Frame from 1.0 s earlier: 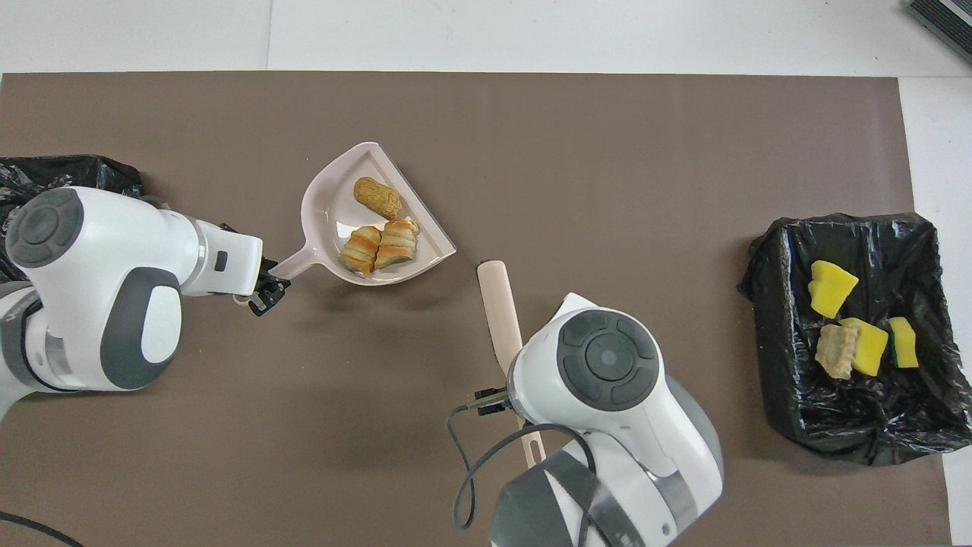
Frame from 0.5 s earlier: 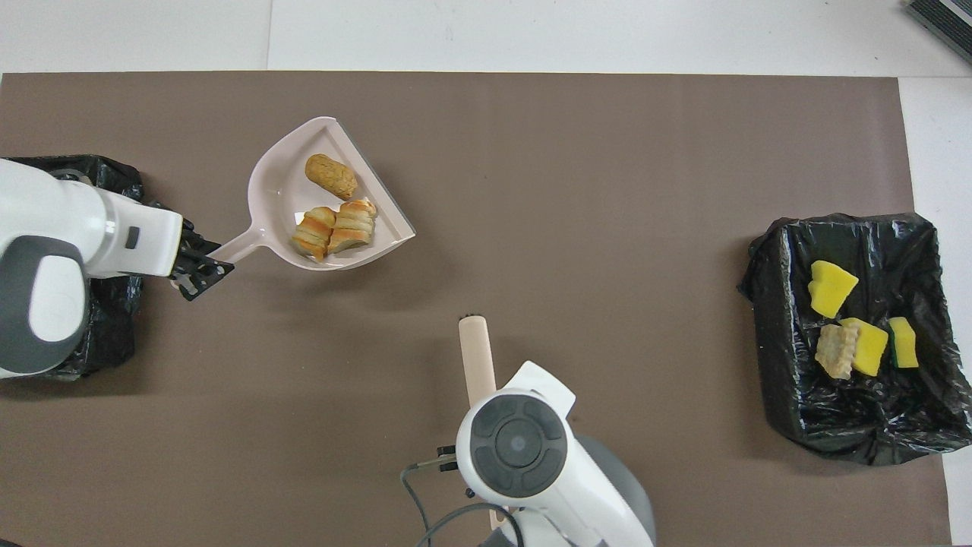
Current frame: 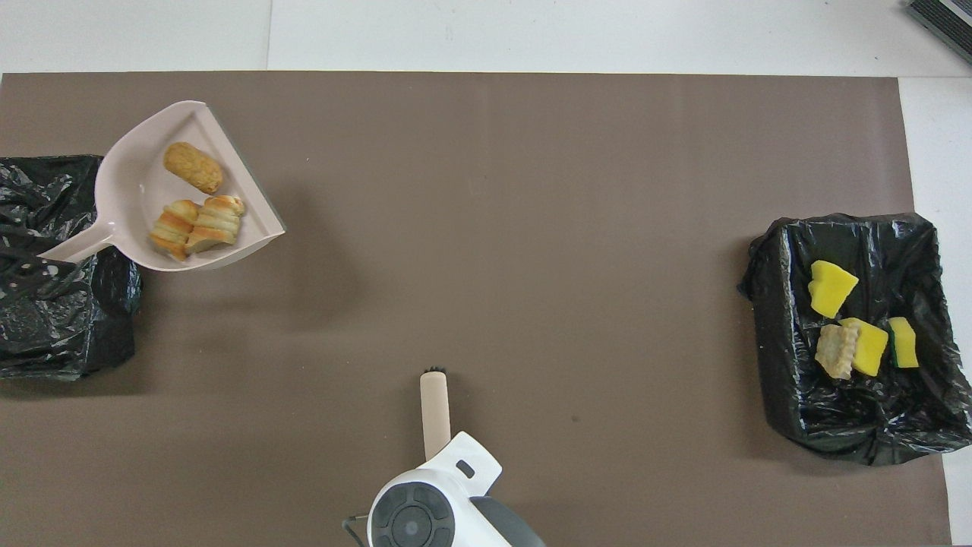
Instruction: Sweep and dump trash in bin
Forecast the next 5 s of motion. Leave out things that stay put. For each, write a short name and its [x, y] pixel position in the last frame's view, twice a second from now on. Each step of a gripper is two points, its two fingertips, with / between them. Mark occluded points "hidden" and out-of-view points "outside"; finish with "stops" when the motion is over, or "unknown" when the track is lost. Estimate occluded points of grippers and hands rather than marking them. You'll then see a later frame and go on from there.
pale pink dustpan: [178, 191] [62, 276] [3, 322] [3, 336] hidden [6, 213] [23, 191] [183, 188] [356, 197] [439, 211] [462, 219]
golden brown nugget: [193, 166] hidden hidden [53, 229] [64, 221] [67, 219] hidden hidden [67, 219] stops
striped croissant piece: [175, 228] hidden hidden [27, 293] [30, 299] [28, 306] [27, 307] [27, 307] hidden [27, 307] [27, 307]
striped croissant piece: [216, 222] [75, 285] [1, 315] [55, 306] [70, 306] [70, 307] [70, 307] [70, 307] hidden [70, 307] [70, 307]
robot's left gripper: outside outside outside outside outside outside outside [229, 274]/[204, 267] [391, 280]/[369, 276] [445, 281]/[426, 279] [462, 292]/[442, 291]
robot's right gripper: [444, 509]/[423, 510] [477, 486]/[413, 491] [584, 402]/[512, 418] [738, 308]/[666, 329] [844, 271]/[767, 279] [916, 266]/[838, 263] [965, 273]/[882, 265] [929, 285]/[848, 277] stops

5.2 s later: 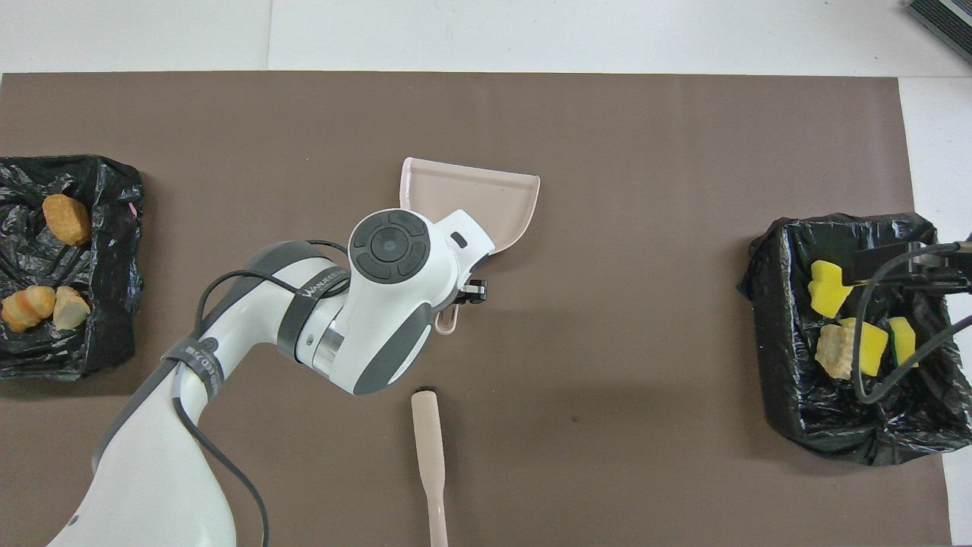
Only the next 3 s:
robot's left gripper: [455, 292]/[420, 290] [355, 263]/[291, 262] [241, 267]/[170, 257] [122, 259]/[32, 251] [57, 284]/outside [84, 290]/outside [103, 276]/[10, 280]

